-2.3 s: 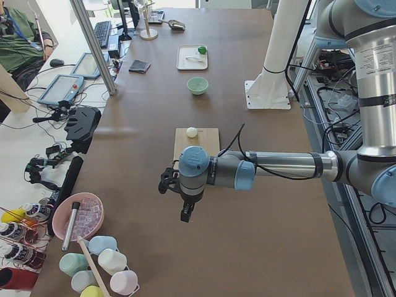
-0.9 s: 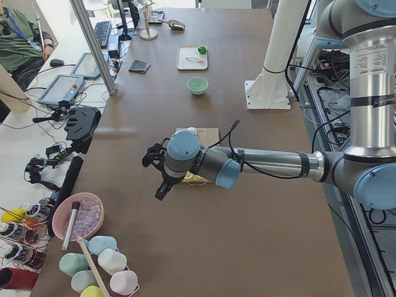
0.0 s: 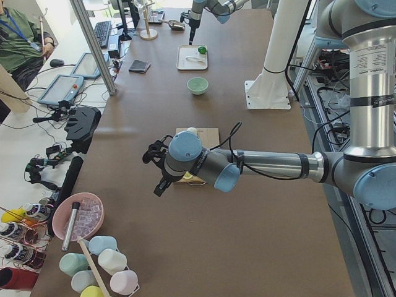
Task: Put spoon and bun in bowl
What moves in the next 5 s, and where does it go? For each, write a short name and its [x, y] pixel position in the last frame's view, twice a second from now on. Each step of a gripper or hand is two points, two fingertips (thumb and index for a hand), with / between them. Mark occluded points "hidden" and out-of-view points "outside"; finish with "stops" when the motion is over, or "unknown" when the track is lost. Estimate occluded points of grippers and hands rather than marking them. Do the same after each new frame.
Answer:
white spoon: [195, 59] [195, 59] [195, 59] [195, 60] [193, 62] [191, 66] [193, 75] [196, 83] stops
robot's left gripper: [161, 191]/[174, 174] [160, 190]/[174, 173] [160, 190]/[174, 173] [161, 190]/[175, 173] [161, 189]/[175, 172] [161, 188]/[175, 171] [162, 188]/[175, 171] [162, 187]/[175, 170] [163, 179]/[175, 162] [173, 158]/[181, 141] [183, 143]/[189, 128]
robot's right gripper: [191, 45]/[192, 39] [192, 61]/[194, 55] [192, 63]/[193, 59] [192, 62]/[193, 60] [190, 61]/[190, 61] [188, 68]/[188, 68] [192, 78]/[193, 77] [192, 79]/[194, 78] [185, 73]/[192, 69] [180, 57]/[185, 51] [180, 36]/[182, 30]

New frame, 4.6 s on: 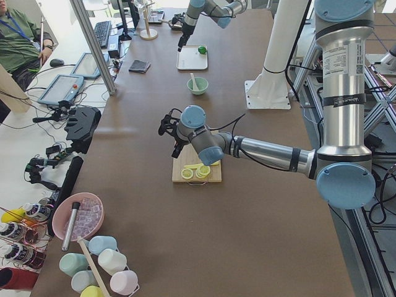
white bun: hidden hidden [192, 132] [192, 132] [191, 122] [190, 104] [195, 88] [197, 85] [197, 89] hidden hidden
robot's left gripper: [175, 155]/[182, 138] [185, 141]/[190, 127] [190, 136]/[194, 124] [190, 136]/[193, 128] [191, 127]/[192, 125] [190, 106]/[190, 104] [197, 83]/[197, 82] [198, 83]/[199, 76] [198, 87]/[199, 74] [184, 107]/[187, 95] [171, 146]/[179, 132]
robot's right gripper: [179, 53]/[184, 47] [181, 32]/[182, 26] [186, 19]/[185, 13] [188, 16]/[186, 11] [188, 16]/[187, 11] [192, 13]/[191, 7] [194, 10]/[194, 5] [194, 10]/[194, 5] [197, 11]/[197, 6] [202, 12]/[203, 7] [204, 11]/[204, 6]

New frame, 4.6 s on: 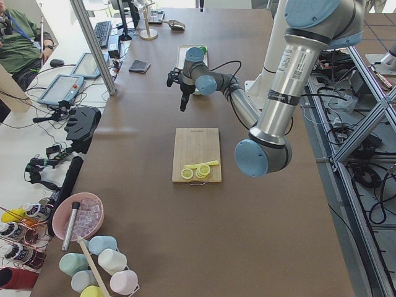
hand on the right: [41, 56]/[42, 64] [41, 56]/[42, 64] [41, 56]/[42, 64] [41, 56]/[42, 63] [36, 45]/[34, 51] [39, 43]/[36, 49] [42, 41]/[39, 46] [46, 40]/[41, 44] [47, 39]/[43, 43] stops
hand on the left: outside outside outside outside [18, 68]/[21, 74] [27, 65]/[30, 68] [35, 61]/[40, 62] [42, 58]/[47, 58] [43, 57]/[48, 57] [44, 54]/[50, 54] [44, 49]/[50, 49]
robot's left gripper: [182, 111]/[186, 99] [169, 154]/[177, 140] [171, 212]/[182, 193] [188, 222]/[196, 200] [192, 224]/[199, 202] stops

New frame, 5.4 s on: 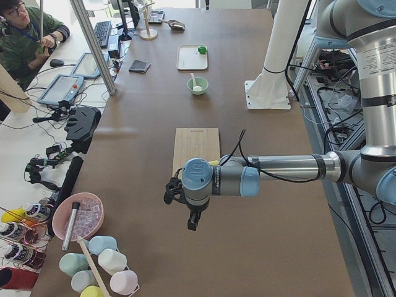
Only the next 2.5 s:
hand on the right: [42, 39]/[40, 45] [45, 42]/[43, 49] [48, 45]/[45, 53] stops
hand on the left: [40, 48]/[46, 48] [38, 41]/[44, 37] [37, 33]/[42, 27] [38, 22]/[42, 18] [41, 22]/[45, 18] [44, 26]/[48, 22]

